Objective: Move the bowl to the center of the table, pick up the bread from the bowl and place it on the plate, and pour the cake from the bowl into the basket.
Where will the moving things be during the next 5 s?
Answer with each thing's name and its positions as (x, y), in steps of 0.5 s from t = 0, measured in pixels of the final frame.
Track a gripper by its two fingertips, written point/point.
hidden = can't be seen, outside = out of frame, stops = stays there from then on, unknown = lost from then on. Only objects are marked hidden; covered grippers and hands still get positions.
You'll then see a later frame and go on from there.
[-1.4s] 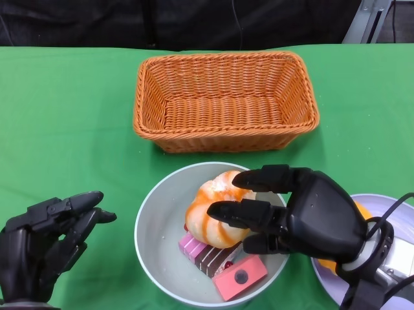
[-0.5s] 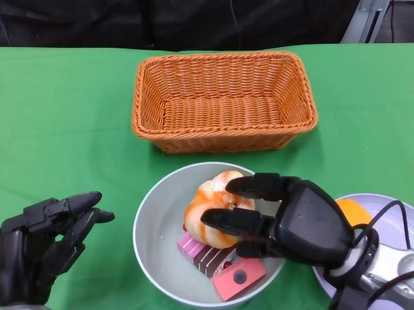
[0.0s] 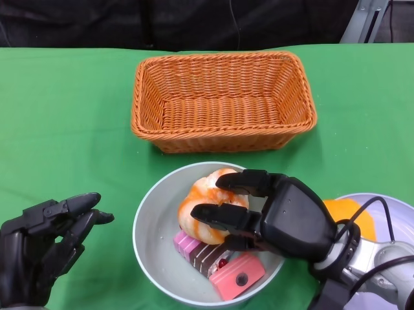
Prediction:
striped croissant bread: (213, 206) (214, 209) (215, 211) (216, 213) (217, 214) (217, 211) (218, 206) (219, 201) (223, 198) (225, 199) (222, 206)
pale grey-blue bowl: (210, 235) (210, 235) (210, 234) (210, 234) (210, 234) (210, 233) (211, 232) (211, 230) (208, 222) (206, 218) (206, 218)
bright pink cake slice: (193, 238) (193, 238) (193, 239) (192, 239) (192, 239) (193, 238) (194, 236) (195, 232) (198, 220) (199, 213) (199, 213)
chocolate cake slice: (213, 255) (212, 256) (211, 256) (211, 257) (210, 257) (211, 256) (212, 254) (211, 251) (207, 241) (204, 236) (204, 236)
coral red cake slice: (237, 276) (237, 275) (237, 274) (237, 274) (236, 275) (236, 274) (236, 273) (233, 272) (218, 267) (210, 264) (210, 264)
right black robot gripper: (225, 243)/(191, 212) (225, 244)/(191, 217) (224, 246)/(191, 222) (223, 248)/(191, 226) (221, 249)/(191, 227) (219, 245)/(192, 226) (218, 237)/(195, 224) (217, 229)/(198, 221) (216, 224)/(203, 217) (215, 217)/(205, 210) (214, 204)/(202, 198)

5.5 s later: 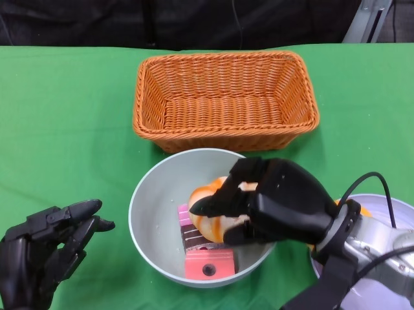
striped croissant bread: (224, 209) (223, 207) (223, 206) (222, 204) (219, 203) (216, 204) (216, 204) (216, 205) (219, 205) (222, 191) (222, 167)
yellow cake slice: hidden hidden hidden (228, 216) (226, 215) hidden hidden hidden hidden hidden (229, 181)
left black robot gripper: (114, 225)/(101, 203) (114, 226)/(102, 203) (114, 226)/(101, 203) (114, 227)/(101, 204) (116, 225)/(102, 203) (120, 219)/(106, 198) (123, 217)/(110, 195) stops
right black robot gripper: (224, 238)/(190, 210) (229, 255)/(183, 197) (231, 250)/(187, 196) (228, 243)/(187, 191) (223, 239)/(182, 188) (216, 237)/(179, 192) (213, 235)/(179, 196) (213, 235)/(180, 197) (216, 233)/(184, 197) (216, 215)/(190, 179) (212, 193)/(192, 151)

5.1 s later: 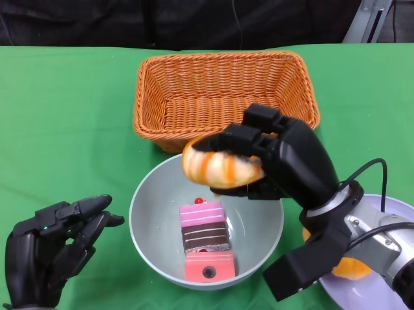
striped croissant bread: (223, 163) (260, 157) (315, 163) (361, 187) (380, 227) (379, 249) (373, 234) (357, 201) (327, 185) (291, 183) (259, 176)
yellow cake slice: (229, 181) (253, 184) (295, 193) (335, 213) (360, 249) (361, 268) (353, 255) (333, 228) (302, 218) (269, 219) (242, 212)
left black robot gripper: (124, 220)/(111, 198) (120, 220)/(106, 198) (117, 219)/(104, 197) (115, 220)/(102, 198) (111, 221)/(97, 199) (109, 220)/(95, 198) (110, 220)/(96, 197) (112, 221)/(97, 197) (113, 222)/(99, 198) stops
right black robot gripper: (211, 189)/(192, 146) (242, 182)/(230, 135) (295, 184)/(289, 138) (344, 198)/(342, 155) (372, 222)/(371, 188) (372, 236)/(370, 207) (365, 224)/(363, 193) (345, 197)/(343, 163) (311, 187)/(307, 149) (274, 190)/(269, 150) (240, 191)/(236, 151)

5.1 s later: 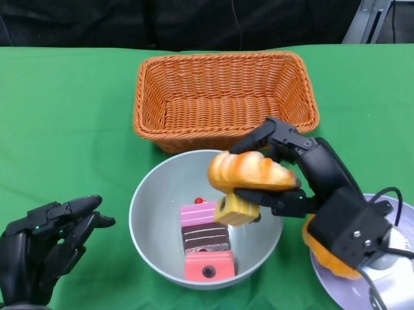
striped croissant bread: (253, 174) (240, 180) (232, 191) (265, 193) (297, 195) (335, 204) (374, 214) (385, 214) (383, 217) (378, 216) (372, 212)
yellow cake slice: (237, 209) (238, 242) stops
orange ring-shaped bread: (341, 238) (341, 238) (341, 238) (341, 238) (341, 238) (341, 238) (341, 238) (340, 238) (342, 238) (345, 233) (344, 228)
left black robot gripper: (115, 222)/(101, 198) (114, 222)/(101, 198) (116, 222)/(103, 199) (114, 221)/(101, 198) (112, 220)/(99, 197) (111, 219)/(98, 196) (109, 219)/(94, 196) (105, 218)/(90, 196) (104, 219)/(89, 197) stops
right black robot gripper: (234, 191)/(230, 151) (223, 201)/(213, 161) (218, 211)/(206, 174) (248, 207)/(241, 169) (279, 203)/(276, 165) (314, 209)/(316, 171) (352, 225)/(356, 187) (363, 229)/(363, 191) (368, 237)/(360, 198) (368, 238)/(356, 197) (361, 234)/(351, 192)

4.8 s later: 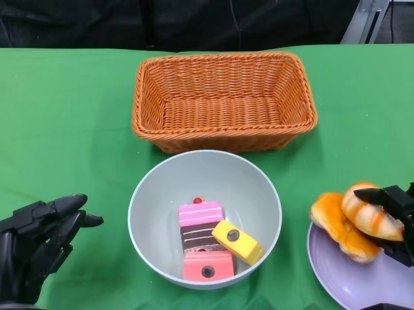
striped croissant bread: (375, 212) (367, 211) (360, 210) (354, 209) (350, 208) (348, 208) (350, 210) (349, 212) (348, 212) (353, 211) (354, 213)
orange ring-shaped bread: (345, 227) (342, 228) (338, 229) (336, 230) (336, 231) (336, 232) (337, 235) (335, 232) (334, 229) (338, 227) (339, 225)
lavender plate: (379, 258) (378, 253) (377, 247) (376, 243) (374, 240) stops
left black robot gripper: (102, 221)/(87, 197) (102, 222)/(87, 199) (102, 224)/(87, 200) (102, 225)/(86, 201) (100, 224)/(84, 200) (98, 223)/(82, 199) (94, 221)/(77, 197) stops
right black robot gripper: (364, 234)/(354, 192) (357, 234)/(348, 191) (351, 234)/(341, 189) (345, 233)/(337, 187) (339, 231)/(334, 182) (334, 230)/(333, 178) (338, 234)/(333, 182) (338, 240)/(332, 185) (336, 245)/(333, 182) (337, 246)/(336, 178) (335, 243)/(336, 174)

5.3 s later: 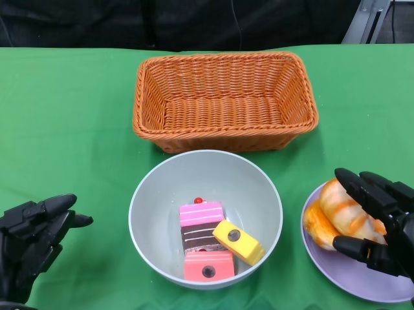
striped croissant bread: (354, 214) (354, 228) (354, 242) stops
orange ring-shaped bread: (340, 224) (336, 236) (338, 240) stops
left black robot gripper: (92, 220)/(76, 197) (91, 220)/(76, 197) (91, 220)/(75, 197) (91, 220)/(75, 198) (96, 210)/(79, 188) (102, 206)/(87, 183) (106, 203)/(92, 179) (108, 203)/(95, 179) (109, 209)/(99, 181) (106, 233)/(109, 183) (104, 252)/(117, 185)
right black robot gripper: (334, 242)/(335, 171) (331, 239)/(334, 165) (342, 214)/(349, 149) (359, 201)/(367, 174) (354, 215)/(363, 190) (347, 224)/(360, 198) (349, 223)/(363, 193) (347, 223)/(366, 193) (344, 224)/(368, 194) stops

